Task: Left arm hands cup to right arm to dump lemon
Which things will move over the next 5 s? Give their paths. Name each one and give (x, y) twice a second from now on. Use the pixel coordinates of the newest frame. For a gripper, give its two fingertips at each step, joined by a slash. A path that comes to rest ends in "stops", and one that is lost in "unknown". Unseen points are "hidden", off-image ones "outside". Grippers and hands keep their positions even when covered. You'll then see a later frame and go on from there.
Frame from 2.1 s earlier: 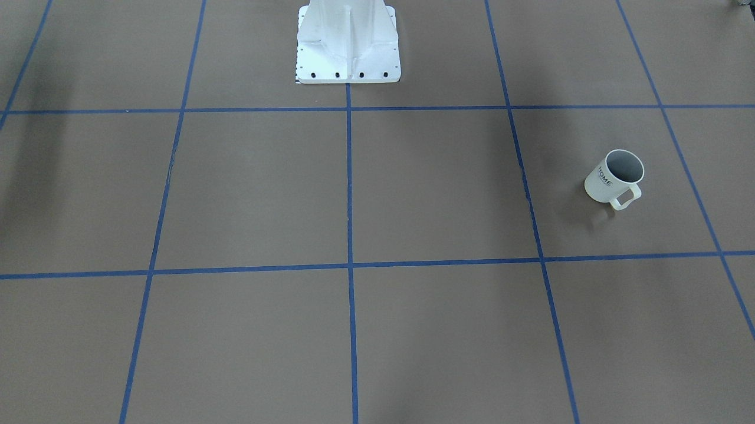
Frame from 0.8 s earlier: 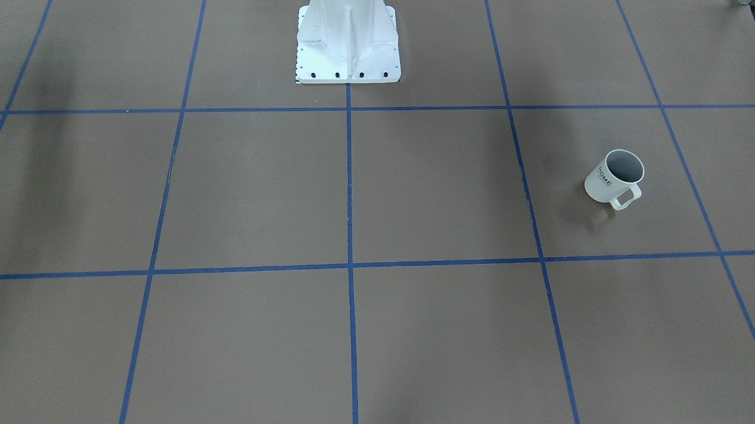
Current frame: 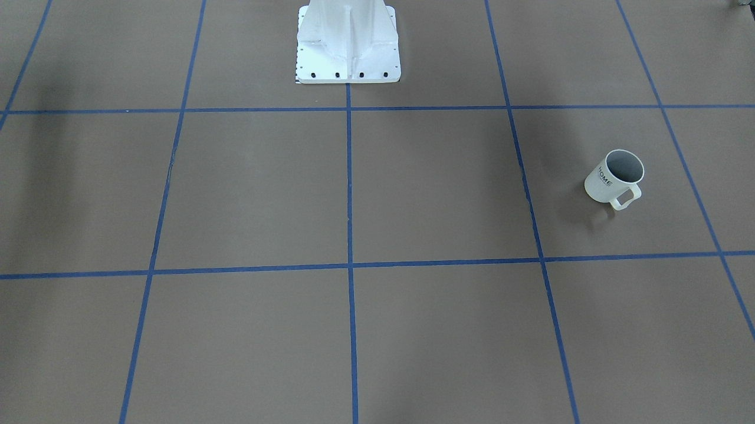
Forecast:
white HOME mug: (615, 178) (615, 178) (615, 178) (615, 178) (615, 178) (613, 177) (611, 177) (575, 192) (530, 212) (486, 232) (444, 218)
robot's left gripper: outside outside (737, 165)/(694, 159) (678, 168)/(639, 165) (656, 170)/(624, 168) (639, 175)/(637, 175) (636, 171)/(635, 170) (619, 187)/(618, 187) (575, 202)/(574, 202) (519, 221)/(518, 222) (453, 205)/(451, 205)
robot's right gripper: outside outside (59, 164)/(4, 185) (73, 167)/(19, 188) (73, 167)/(19, 188) (73, 167)/(19, 188) (86, 167)/(32, 195) (138, 181)/(86, 220) (233, 197)/(182, 233) (333, 191)/(285, 222) (376, 179)/(332, 208)

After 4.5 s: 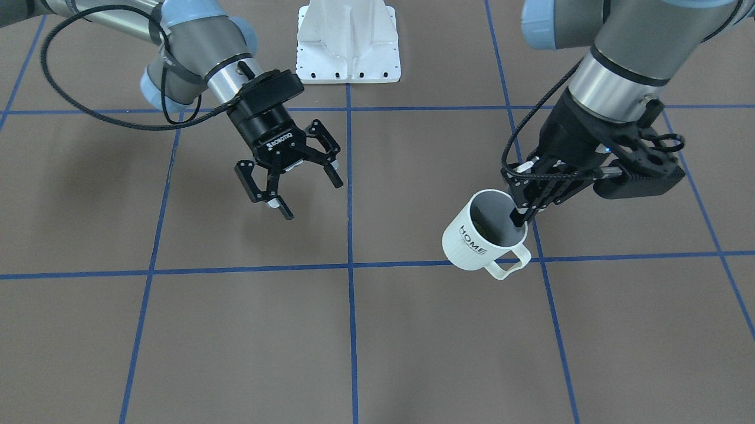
white HOME mug: (485, 232) (443, 218) (401, 203) (376, 193) (369, 188) (366, 186) (364, 184) (360, 180) (357, 176) (354, 172) (352, 169)
lemon slices: hidden hidden hidden (371, 195) (365, 190) (362, 187) (359, 185) (356, 182) (352, 178) (349, 175) (347, 172)
robot's left gripper: (518, 221)/(516, 222) (452, 205)/(450, 205) (417, 189)/(415, 189) (407, 184)/(405, 184) (399, 179)/(398, 180) (395, 177)/(393, 177) (394, 176)/(392, 176) (389, 171)/(387, 171) (384, 166)/(383, 166) stops
robot's right gripper: (335, 191)/(287, 221) (376, 178)/(333, 207) (379, 172)/(336, 199) (377, 171)/(334, 197) (377, 172)/(334, 196) (376, 172)/(334, 196) (375, 174)/(332, 198) (372, 177)/(328, 200) stops

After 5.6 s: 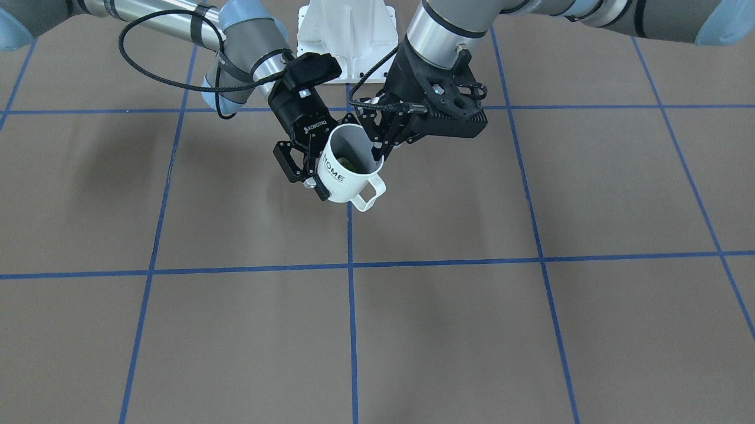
white HOME mug: (350, 165) (347, 164) (343, 163) (306, 174) (238, 176) (142, 146) (75, 121) hidden hidden hidden hidden
lemon slices: (346, 168) (342, 167) (338, 166) (304, 177) (237, 179) (142, 148) (75, 122) hidden hidden hidden hidden
robot's left gripper: (379, 157)/(378, 157) (389, 155)/(374, 154) (448, 147)/(395, 143) (561, 153)/(503, 147) (682, 170)/(619, 160) (743, 162)/(681, 150) (735, 157)/(675, 147) (732, 157)/(672, 147) (731, 157)/(671, 147) stops
robot's right gripper: (369, 180)/(327, 201) (373, 177)/(333, 197) (369, 175)/(329, 195) (337, 188)/(291, 210) (260, 193)/(207, 213) (186, 163)/(131, 181) (97, 130)/(48, 149) (27, 133)/outside outside outside outside

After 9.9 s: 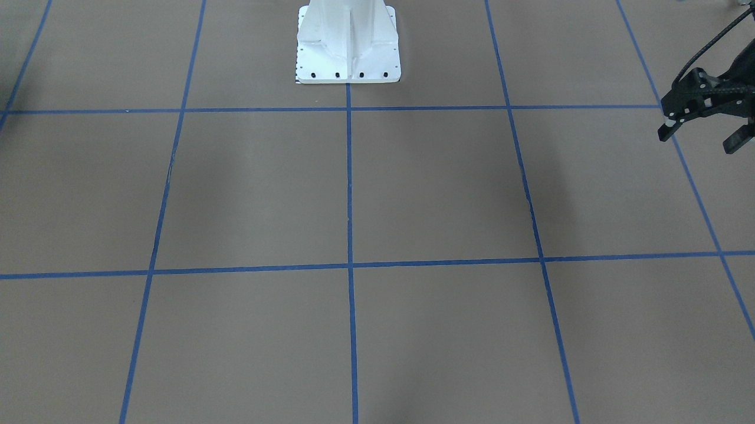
white HOME mug: hidden hidden hidden hidden hidden (74, 283) (131, 274) (188, 266) (225, 260) (252, 256) (283, 250)
robot's left gripper: (723, 150)/(663, 138) (723, 151)/(662, 139) (723, 152)/(663, 140) (723, 151)/(663, 140) (722, 151)/(662, 140) (717, 157)/(659, 147) (700, 166)/(644, 158) (697, 166)/(642, 158) (697, 167)/(642, 159) (692, 166)/(637, 159) (619, 172)/(570, 168)
robot's right gripper: outside outside outside outside outside (143, 287)/(88, 316) (235, 275)/(183, 299) (239, 273)/(189, 297) (241, 272)/(190, 297) (258, 270)/(209, 294) (305, 263)/(258, 283)

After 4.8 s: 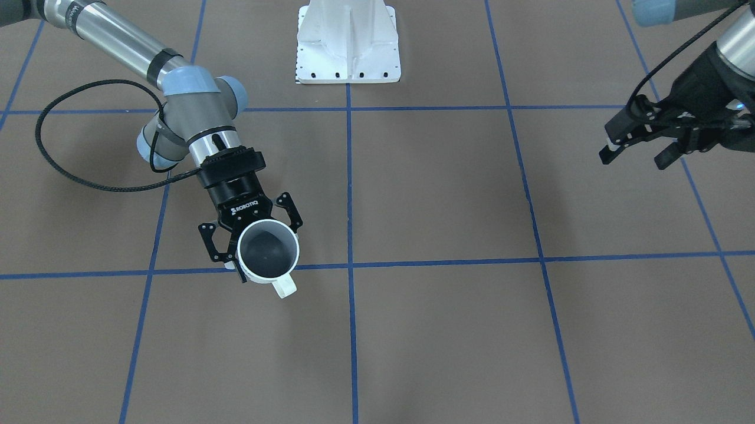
white HOME mug: (268, 253) (304, 247) (340, 240) (346, 228) (351, 216) (355, 208) (356, 204) stops
robot's left gripper: (659, 166)/(607, 160) (567, 181)/(522, 179) (497, 181)/(452, 181) (451, 184)/(405, 185) (431, 182)/(386, 182) (405, 187)/(379, 187) (402, 193)/(384, 194) (394, 192)/(381, 192) (391, 191)/(379, 191) stops
robot's right gripper: (288, 266)/(239, 288) (324, 260)/(278, 279) (347, 257)/(306, 274) (358, 244)/(316, 257) (365, 233)/(322, 245) (368, 227)/(325, 239) (370, 223)/(327, 235) (370, 222)/(327, 235) (370, 221)/(327, 234) (370, 221)/(327, 233) (368, 217)/(320, 231)

